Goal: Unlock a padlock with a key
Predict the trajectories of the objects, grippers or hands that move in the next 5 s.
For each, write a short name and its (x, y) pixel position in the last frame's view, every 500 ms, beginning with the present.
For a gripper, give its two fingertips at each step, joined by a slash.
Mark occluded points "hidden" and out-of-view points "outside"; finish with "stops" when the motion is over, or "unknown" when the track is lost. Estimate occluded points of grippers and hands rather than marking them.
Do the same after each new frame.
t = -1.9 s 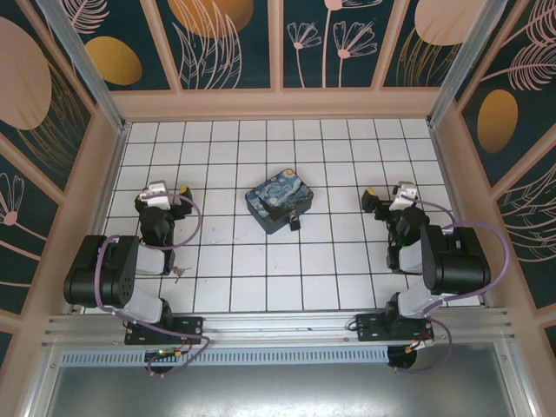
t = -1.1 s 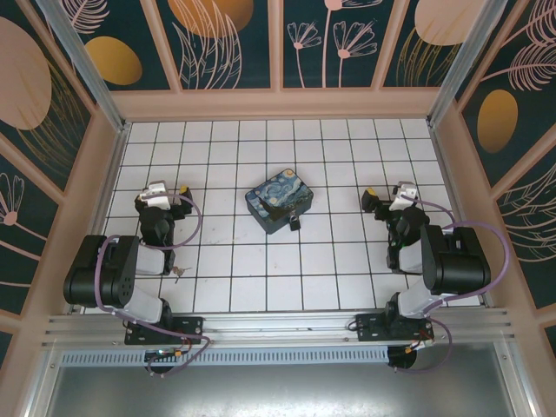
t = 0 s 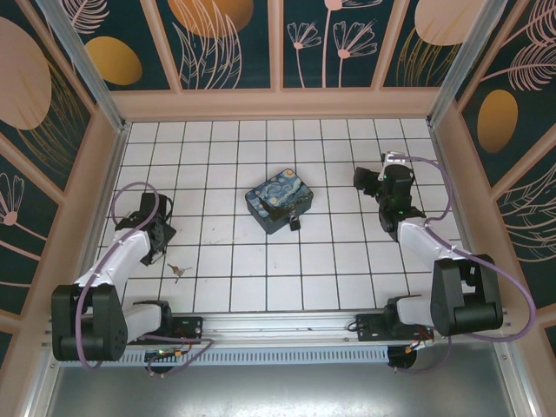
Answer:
blue Starry Night box: (279, 201) (279, 201) (279, 201) (279, 201) (279, 201) (279, 201) (279, 201) (282, 199) (285, 198) (290, 193) (296, 189)
metal keys on ring: (177, 272) (177, 272) (179, 272) (181, 273) (182, 274) (195, 268) (244, 243) (268, 236) (270, 236) hidden hidden
robot's left gripper: (145, 254)/(160, 235) (163, 262)/(175, 250) (167, 266)/(175, 256) (167, 267)/(177, 257) (173, 273)/(178, 267) (182, 265)/(183, 265) (244, 235)/(245, 235) (266, 228)/(266, 227) (247, 227)/(256, 222) (257, 212)/(265, 208) (222, 229)/(231, 224)
robot's right gripper: (361, 168)/(386, 170) (360, 164)/(385, 166) (359, 165)/(384, 168) (354, 167)/(379, 169) (353, 161)/(378, 163) (346, 164)/(370, 165) (337, 172)/(360, 172) (299, 221)/(311, 217) (283, 242)/(292, 237) (275, 232)/(283, 229) (260, 228)/(266, 224)

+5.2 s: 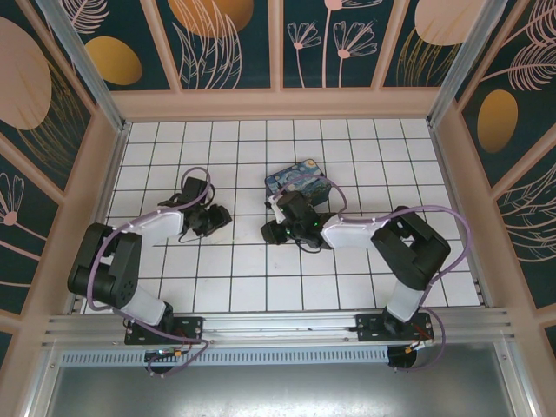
metal keys on ring: hidden hidden (268, 235) (275, 230) (282, 224) stops
robot's left gripper: (218, 227)/(227, 221) (218, 223)/(227, 218) (222, 219)/(230, 215) (251, 209)/(255, 208) (272, 209)/(276, 208) (274, 211)/(277, 211) stops
robot's right gripper: (261, 231)/(267, 227) (264, 236)/(269, 233) (264, 237)/(265, 236) (273, 220)/(274, 219) (280, 217)/(280, 217) stops

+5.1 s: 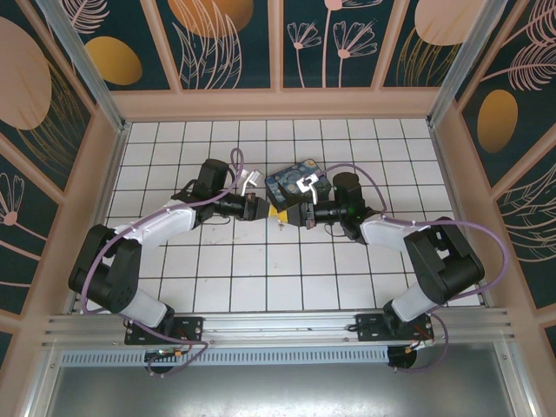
metal keys on ring: (281, 222) (277, 214) (273, 210) (272, 210) (272, 210) (271, 209) (274, 211) (281, 217) (297, 218) (326, 211) (355, 204)
robot's left gripper: (276, 214)/(276, 214) (272, 209)/(272, 208) (267, 207)/(268, 206) (267, 207)/(268, 206) (267, 207)/(267, 206) (267, 207)/(268, 206) (264, 209)/(270, 203) (264, 202)/(270, 199) (272, 201)/(282, 201) (300, 225)/(321, 223) (302, 216)/(321, 211)
robot's right gripper: (278, 216)/(278, 216) (284, 213)/(288, 209) (278, 223)/(287, 212) (274, 218)/(283, 206) (268, 214)/(277, 202) (268, 211)/(272, 206) (269, 211)/(270, 210) (278, 213)/(278, 213) (309, 203)/(309, 202) (354, 196)/(354, 196) (363, 196)/(363, 196)

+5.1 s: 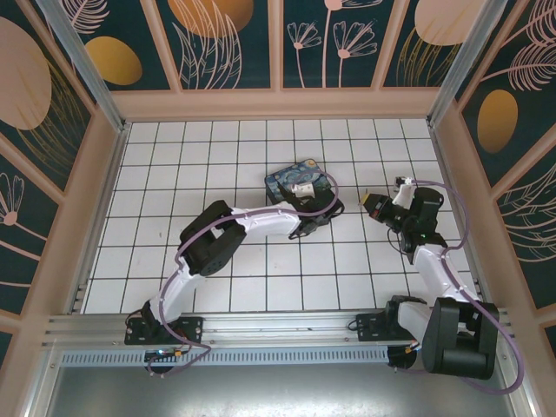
blue Starry Night box: (298, 187) (298, 187) (297, 183) (296, 192) (295, 198) (294, 197) stops
metal keys on ring: (361, 202) (350, 211) (323, 237) (311, 230) (302, 225) stops
robot's left gripper: (300, 216)/(318, 212) (303, 215)/(312, 214) (293, 206)/(301, 203) (294, 213)/(300, 208) (296, 214)/(302, 209) (294, 211)/(300, 206) stops
robot's right gripper: (363, 196)/(363, 196) (352, 203)/(352, 203) (323, 232)/(324, 232) (307, 230)/(307, 230) (302, 222)/(302, 222) (302, 224)/(302, 224) (301, 219)/(301, 219) stops

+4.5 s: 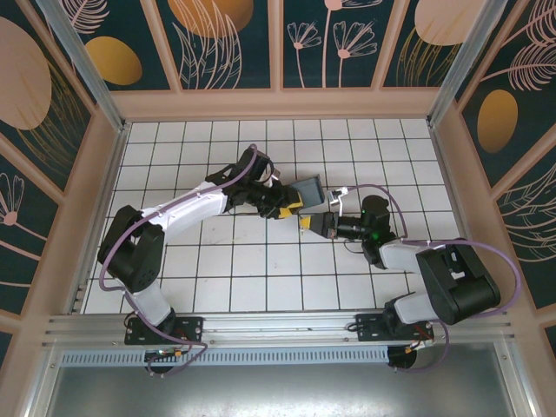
blue Starry Night box: (294, 195) (295, 193) (294, 191) (289, 190) (283, 190) (278, 192) (275, 193) stops
small black padlock: (294, 209) (293, 209) (292, 207) (288, 206) (283, 205) (279, 205) stops
metal keys on ring: (301, 226) (299, 222) (298, 218) (294, 212) (289, 211) (285, 211) stops
robot's left gripper: (294, 211)/(300, 206) (294, 211)/(299, 205) (294, 209)/(300, 204) (292, 207)/(297, 202) (279, 203)/(284, 197) stops
robot's right gripper: (301, 222)/(301, 222) (300, 220)/(300, 220) (297, 212)/(297, 212) (293, 207)/(295, 208) (301, 210)/(306, 208) (290, 224)/(296, 215) (283, 217)/(289, 208) (281, 211)/(284, 205) stops

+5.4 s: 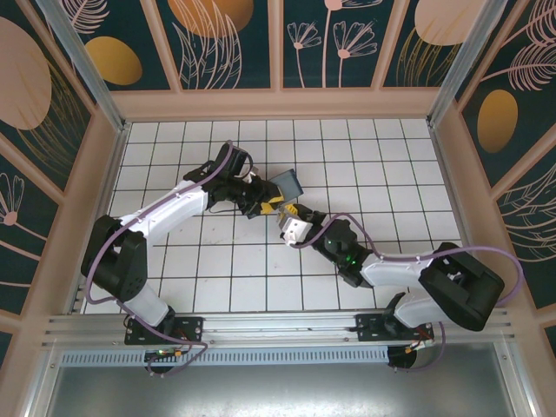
robot's right gripper: (281, 212)/(285, 206) (280, 211)/(282, 207) (281, 209)/(281, 208) (278, 212)/(280, 209) (277, 213)/(278, 211) (278, 211)/(279, 210) (271, 219)/(282, 211) (304, 202)/(313, 199) (278, 212)/(284, 211) (277, 209)/(282, 209) (278, 206)/(280, 207)

